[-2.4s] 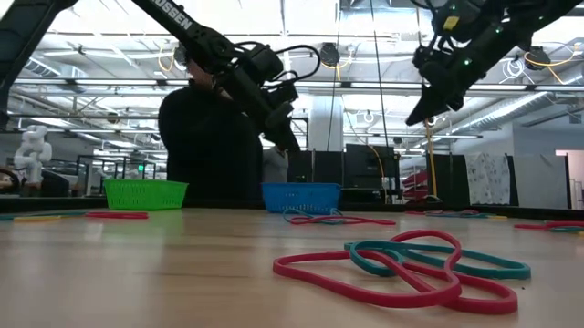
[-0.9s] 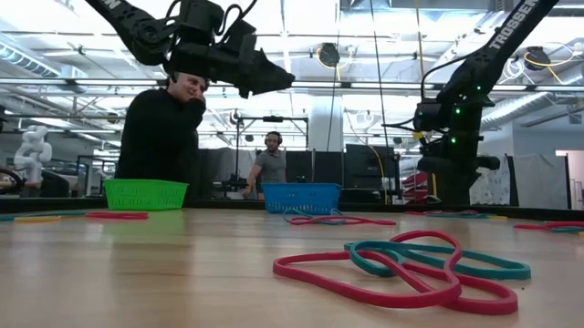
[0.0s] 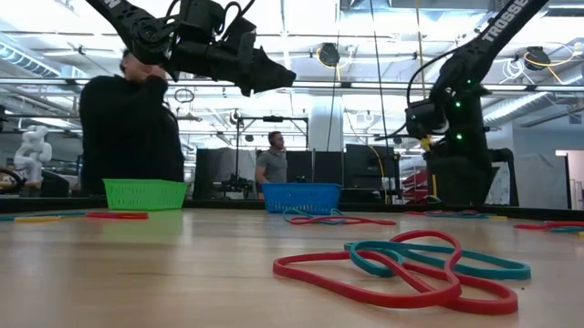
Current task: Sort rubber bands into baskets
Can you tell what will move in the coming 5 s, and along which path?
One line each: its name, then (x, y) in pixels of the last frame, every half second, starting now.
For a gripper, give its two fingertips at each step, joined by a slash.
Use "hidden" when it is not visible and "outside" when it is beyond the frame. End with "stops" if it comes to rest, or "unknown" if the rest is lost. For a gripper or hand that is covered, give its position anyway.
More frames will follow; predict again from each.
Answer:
yellow rubber band: (484, 216) (484, 216) (485, 217) (484, 217) (483, 217) (483, 217) (483, 217) (483, 216) (483, 215) (485, 213) (483, 203)
robot's right gripper: (481, 208)/(483, 207) (498, 216)/(500, 215) (495, 216)/(498, 215) (495, 218)/(496, 218) (488, 206)/(488, 206) (485, 195)/(485, 195) (495, 214)/(504, 211) (484, 219)/(492, 217) (492, 222)/(497, 220) (506, 218)/(506, 218) (501, 185)/(501, 185)

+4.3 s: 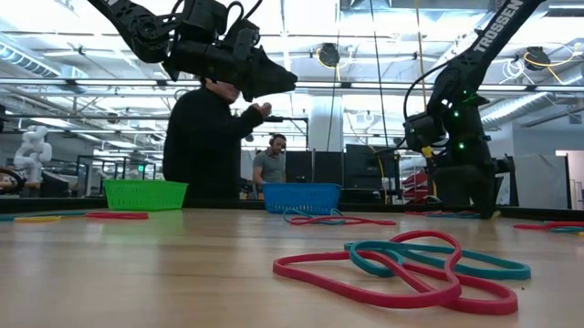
yellow rubber band: (483, 215) (487, 210) (468, 182) (427, 130) (410, 115) (400, 112) (403, 110) (402, 109) (375, 114) (338, 122) (313, 147)
robot's left gripper: (296, 85)/(297, 78) (296, 85)/(297, 78) (305, 83)/(303, 75) (326, 81)/(324, 72) (365, 63)/(368, 51) (392, 66)/(397, 54) (399, 76)/(405, 65) (399, 75)/(403, 67) (399, 70)/(399, 70) (351, 65)/(351, 65) (316, 111)/(316, 111)
robot's right gripper: (499, 220)/(499, 220) (509, 204)/(509, 204) (469, 147)/(469, 147) (429, 99)/(429, 99) (409, 80)/(409, 80) (407, 71)/(407, 71) (406, 69)/(406, 69) (404, 67)/(404, 67) (404, 67)/(404, 67) (416, 76)/(416, 82) (419, 87)/(420, 92)

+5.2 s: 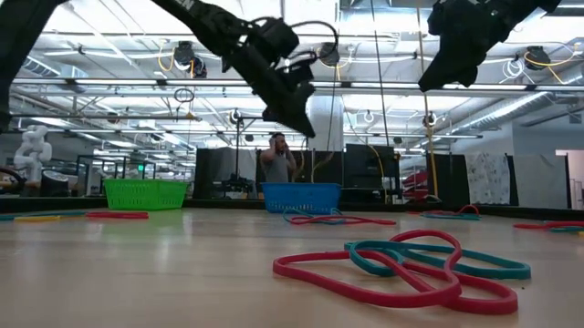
robot's left gripper: (313, 134)/(313, 134) (301, 147)/(302, 147) (302, 140)/(308, 141) (379, 81)/(383, 74) (459, 85)/(478, 81) (564, 149)/outside outside outside outside outside outside
robot's right gripper: (420, 86)/(420, 91) (417, 83)/(417, 87) (415, 82)/(416, 86) (448, 102)/(449, 107) (479, 97)/(478, 104) (515, 108)/(514, 113) (514, 104)/(513, 109) stops

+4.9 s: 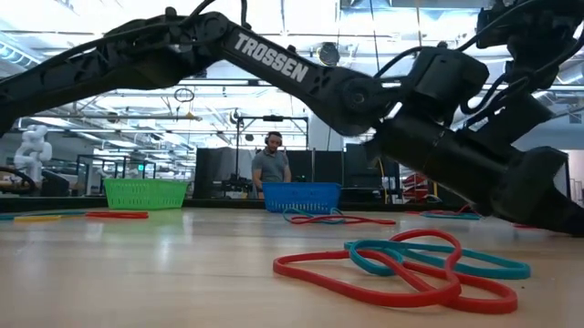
yellow rubber band: hidden (529, 162) (455, 139) (428, 140) (417, 149) (408, 157) (408, 159) (413, 157) (411, 154) (389, 158) (355, 137)
red rubber band: (552, 225) (547, 223) (498, 216) (477, 219) (465, 224) (456, 228) (460, 228) (471, 199) (479, 130) (476, 69) (494, 133)
robot's left gripper: outside (524, 120)/(524, 119) (431, 74)/(431, 74) (409, 73)/(409, 73) (403, 83)/(403, 83) (401, 97)/(401, 97) (399, 98)/(399, 98) (396, 100)/(396, 100) (395, 101)/(395, 100) (388, 112)/(388, 112) (363, 83)/(363, 83)
robot's right gripper: (510, 103)/(509, 108) (503, 100)/(501, 105) (493, 100)/(492, 104) (494, 117)/(491, 123) (484, 169)/(478, 175) (501, 207)/(485, 208) (499, 247)/(486, 244) (507, 186)/(507, 186) (482, 27)/(482, 27) outside (500, 78)/(500, 78)

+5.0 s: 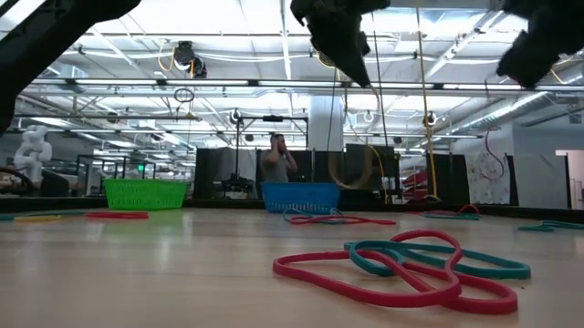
yellow rubber band: (355, 137) (327, 137) (321, 150) (312, 166) hidden hidden hidden hidden hidden hidden hidden
red rubber band: (494, 133) (534, 183) (545, 206) (549, 222) stops
robot's left gripper: (363, 83)/(363, 83) (334, 93)/(334, 93) (318, 116)/(318, 116) (309, 140)/(309, 140) (305, 142)/(306, 141) (266, 128)/(268, 125) (237, 85)/(238, 81) (120, 134)/(119, 128) (56, 184)/(50, 185) (21, 216)/(11, 222) (31, 225)/(19, 229)
robot's right gripper: (500, 78)/(500, 78) (553, 142)/(553, 142) (576, 160)/(576, 160) (577, 159)/(574, 160) (545, 122)/(541, 127) (514, 98)/(508, 105) (434, 45)/(428, 51) (407, 58)/(401, 61) (356, 60)/(352, 62) (341, 85)/(339, 87) (340, 87)/(337, 89)

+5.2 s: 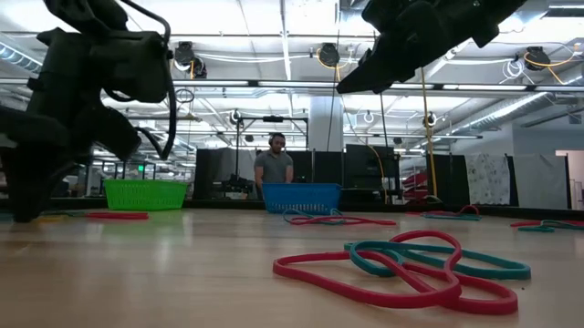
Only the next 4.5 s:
yellow rubber band: (47, 218) (68, 200) (107, 159) (153, 119) (211, 107) (292, 128) (296, 153) (311, 157) (306, 171) hidden
red rubber band: (117, 215) (119, 215) (131, 210) (140, 210) (134, 219) stops
robot's left gripper: (32, 226)/(28, 227) (76, 193)/(75, 193) (121, 108)/(121, 108) (143, 75)/(143, 75) (202, 61)/(202, 61) (283, 89)/(283, 89) (291, 120)/(291, 120) (305, 111)/(305, 111) (304, 148)/(304, 148) (294, 152)/(298, 149)
robot's right gripper: (340, 88)/(338, 90) (341, 89)/(338, 91) (342, 90)/(339, 92) (346, 96)/(343, 98) (344, 103)/(342, 105) (347, 120)/(347, 121) (350, 117)/(350, 117) (355, 123)/(355, 123) stops

